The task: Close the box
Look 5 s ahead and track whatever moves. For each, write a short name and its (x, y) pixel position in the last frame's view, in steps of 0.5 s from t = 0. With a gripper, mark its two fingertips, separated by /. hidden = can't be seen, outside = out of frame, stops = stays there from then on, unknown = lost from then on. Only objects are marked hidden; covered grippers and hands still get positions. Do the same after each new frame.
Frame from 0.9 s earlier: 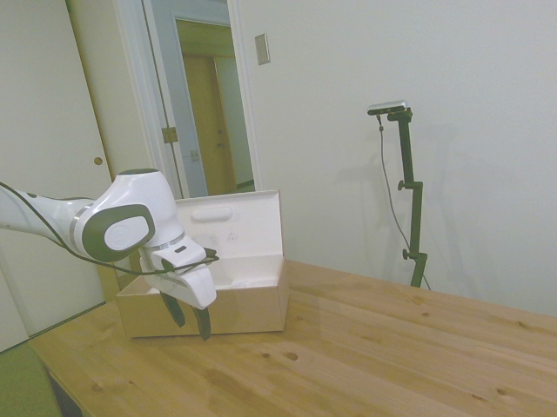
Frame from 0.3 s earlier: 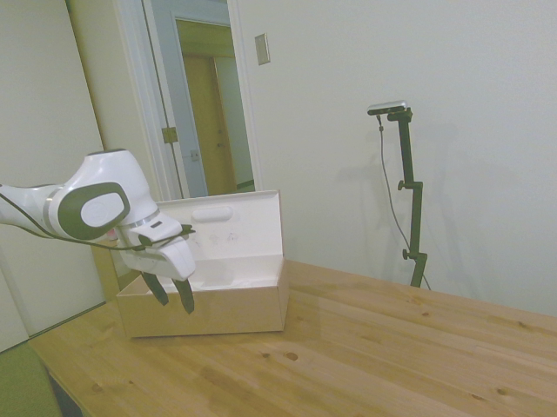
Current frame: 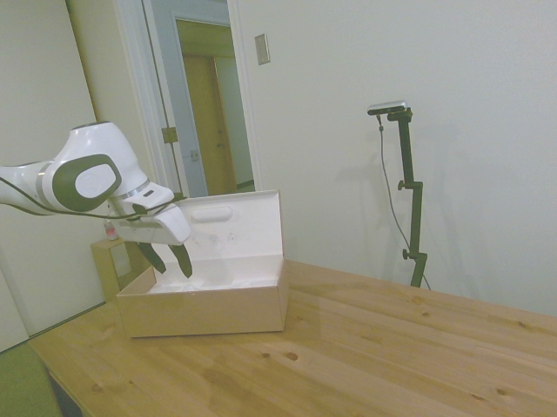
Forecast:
gripper: (189, 275)/(165, 272) (192, 236)/(168, 239) (193, 207)/(168, 210) (202, 190)/(177, 196) (215, 182)/(190, 189) (230, 180)/(206, 188) (233, 186)/(209, 194) (229, 186)/(207, 194) (233, 184)/(211, 192) (242, 192)/(220, 199) (236, 194)/(214, 201)

